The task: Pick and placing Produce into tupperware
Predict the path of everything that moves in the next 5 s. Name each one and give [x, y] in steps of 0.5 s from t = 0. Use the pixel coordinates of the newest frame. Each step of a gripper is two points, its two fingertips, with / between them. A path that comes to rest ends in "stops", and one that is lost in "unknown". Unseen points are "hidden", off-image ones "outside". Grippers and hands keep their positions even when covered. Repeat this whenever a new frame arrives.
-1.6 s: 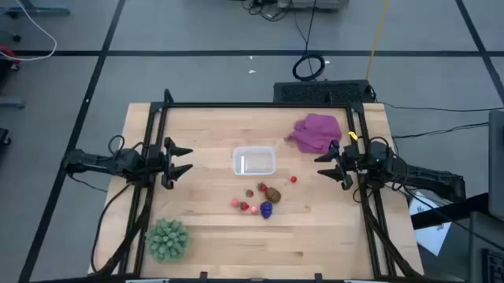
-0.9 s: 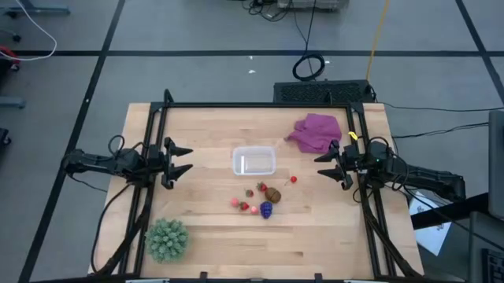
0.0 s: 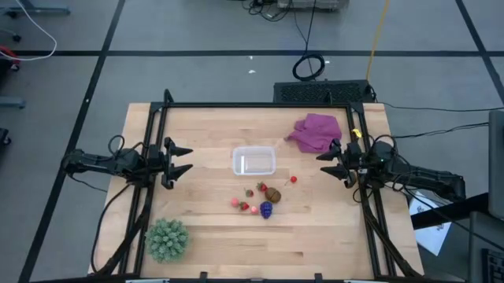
robot's left gripper: [194, 152]/[194, 166] [194, 152]/[194, 166] [195, 154]/[193, 167] [188, 151]/[185, 166] [184, 153]/[187, 167] [187, 149]/[192, 163] [188, 145]/[195, 159] stops
robot's right gripper: [319, 168]/[316, 159] [335, 159]/[328, 151] [335, 156]/[329, 148] [335, 146]/[331, 134] [276, 142]/[277, 131] [298, 157]/[300, 148] [303, 169]/[306, 160] [298, 174]/[301, 167] [296, 179]/[299, 171] [292, 178]/[295, 171] [291, 177]/[293, 169]

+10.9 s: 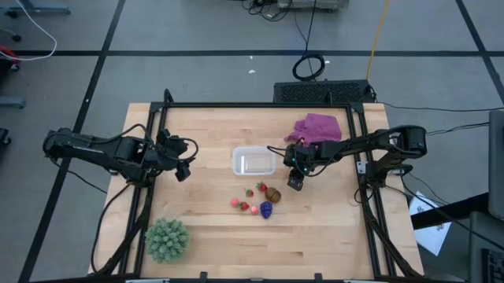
robot's right gripper: [289, 176]/[291, 172] [286, 173]/[288, 169] [278, 167]/[279, 162] [264, 163]/[265, 158] [259, 165]/[260, 160] [260, 160]/[260, 156] stops

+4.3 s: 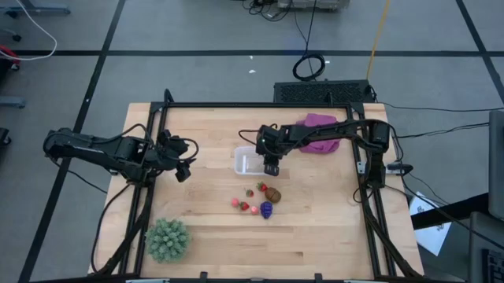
robot's left gripper: [189, 145]/[196, 159] [189, 145]/[196, 159] [189, 145]/[196, 159] [203, 165]/[207, 178] [223, 195]/[223, 209] [233, 191]/[234, 205] [235, 194]/[236, 207] [236, 193]/[236, 206] [235, 197]/[236, 203] [233, 195]/[234, 201] [220, 173]/[221, 179]
robot's right gripper: [264, 162]/[265, 157] [262, 163]/[263, 157] [256, 161]/[257, 154] [265, 163]/[265, 154] [270, 159]/[270, 150] [270, 160]/[270, 151] [269, 159]/[269, 150] [266, 158]/[266, 149] [266, 158]/[266, 148] [265, 151]/[266, 141] [275, 127]/[279, 118]

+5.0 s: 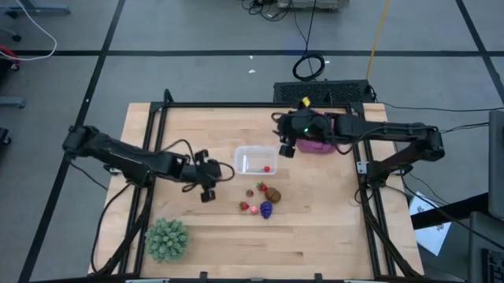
robot's left gripper: [220, 173]/[221, 179] [232, 153]/[232, 160] [250, 157]/[250, 163] [251, 157]/[251, 162] [252, 157]/[252, 162] [254, 157]/[254, 162] [252, 158]/[253, 164] [252, 157]/[252, 164] [252, 154]/[253, 164] [241, 164]/[241, 175] [241, 198]/[241, 210]
robot's right gripper: [275, 127]/[279, 118] [297, 107]/[303, 100] [298, 114]/[303, 107] [299, 122]/[304, 114] stops

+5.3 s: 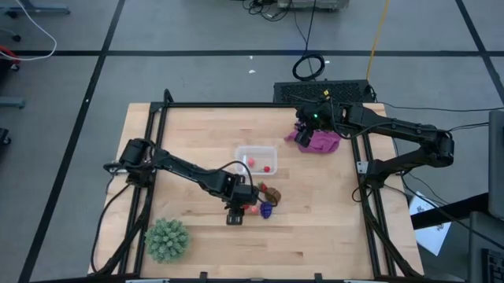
red strawberry: [243, 206] [243, 206] [243, 206] [243, 205] hidden [243, 154] [247, 162] [246, 165] stops
robot's left gripper: [243, 200]/[243, 212] [245, 199]/[244, 210] [245, 200]/[245, 208] [244, 200]/[244, 208] [238, 171]/[239, 179] [239, 146]/[240, 154] [247, 158]/[247, 166] [247, 162]/[247, 169] stops

